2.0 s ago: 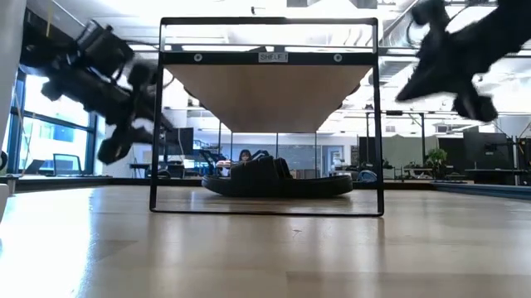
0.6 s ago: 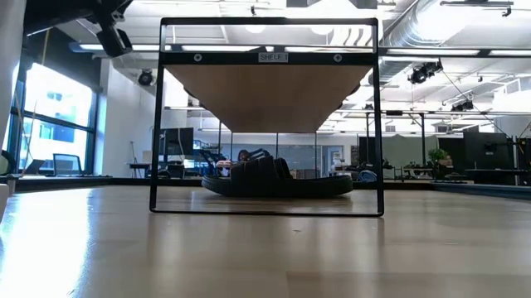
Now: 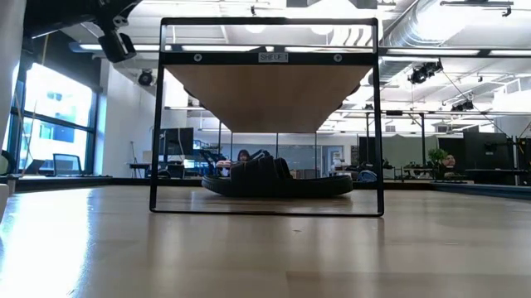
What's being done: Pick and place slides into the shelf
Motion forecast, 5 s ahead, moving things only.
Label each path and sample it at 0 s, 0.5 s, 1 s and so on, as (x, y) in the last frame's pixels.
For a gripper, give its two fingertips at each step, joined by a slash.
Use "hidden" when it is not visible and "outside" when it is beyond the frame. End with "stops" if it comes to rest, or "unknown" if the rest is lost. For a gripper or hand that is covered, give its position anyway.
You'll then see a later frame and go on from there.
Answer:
pink slide sandal: hidden hidden hidden (523, 116) hidden hidden hidden hidden hidden (209, 1) (208, 2)

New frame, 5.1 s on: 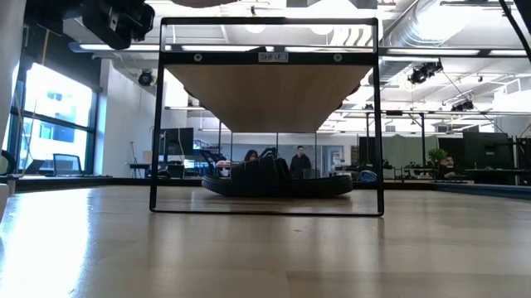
pink slide sandal: (207, 2) (226, 2) (244, 2) hidden hidden hidden hidden (90, 103) (119, 121) (148, 139) (180, 153)
robot's left gripper: outside outside outside outside outside (80, 7)/(81, 6) (41, 28)/(42, 27) (35, 61)/(37, 59) (54, 76)/(55, 75) (85, 102)/(87, 100) (118, 127)/(120, 125)
robot's right gripper: outside outside outside outside outside outside outside outside outside (436, 25)/(436, 25) (436, 26)/(436, 26)

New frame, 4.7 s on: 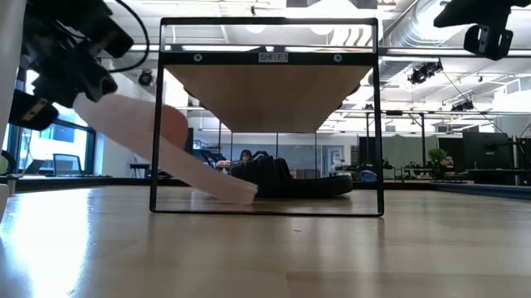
pink slide sandal: (159, 146) (195, 159) (216, 167) (215, 172) (212, 180) (210, 184) (210, 184) (212, 184) (216, 184) (217, 184) (227, 184)
robot's left gripper: (98, 113)/(100, 111) (130, 135)/(131, 133) (133, 154)/(136, 153) (127, 158)/(136, 149) (109, 174)/(127, 156) (94, 189)/(112, 174) (107, 171)/(124, 159) (116, 172)/(118, 170) (121, 168)/(121, 167) (125, 168)/(125, 168) (113, 173)/(113, 173)

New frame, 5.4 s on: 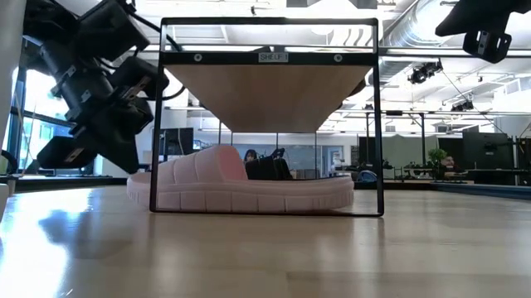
pink slide sandal: (237, 185) (239, 185) (239, 185) (249, 185) stops
robot's left gripper: (134, 170)/(134, 170) (142, 168)/(142, 168) (138, 172)/(138, 172) (151, 179)/(151, 179) (150, 177)/(150, 177) (152, 153)/(152, 153) (160, 126)/(160, 126) (160, 125)/(160, 125) (159, 118)/(159, 118) (153, 91)/(153, 91) (142, 78)/(142, 78)
robot's right gripper: (438, 34)/(438, 34) (438, 34)/(438, 34) (437, 34)/(437, 34) (436, 35)/(436, 35) (437, 36)/(437, 36) (423, 55)/(423, 55) (384, 84)/(384, 84) (365, 91)/(365, 91) (416, 76)/(416, 76) outside outside

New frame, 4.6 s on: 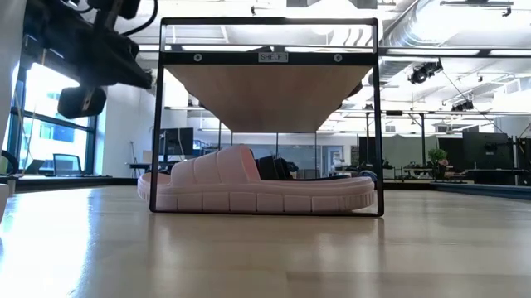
pink slide sandal: hidden hidden hidden hidden hidden (519, 108) hidden hidden hidden (241, 2) (237, 2)
robot's left gripper: (151, 86)/(151, 86) (142, 78)/(142, 78) (135, 74)/(135, 73) (135, 73)/(135, 73) (135, 73)/(135, 73) (142, 35)/(142, 35) outside outside outside outside outside

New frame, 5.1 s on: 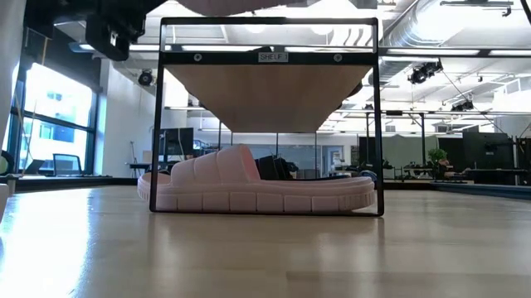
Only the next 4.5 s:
pink slide sandal: (236, 2) (232, 3) (234, 3) (236, 3) (209, 2) (170, 8) (130, 15) (90, 23) (82, 92) (93, 123)
robot's left gripper: outside (169, 3)/outside outside outside outside outside outside (54, 7)/(56, 5) (33, 52)/(35, 50) (56, 92)/(58, 91)
robot's right gripper: outside outside outside outside outside outside outside outside outside (439, 49)/(439, 49)

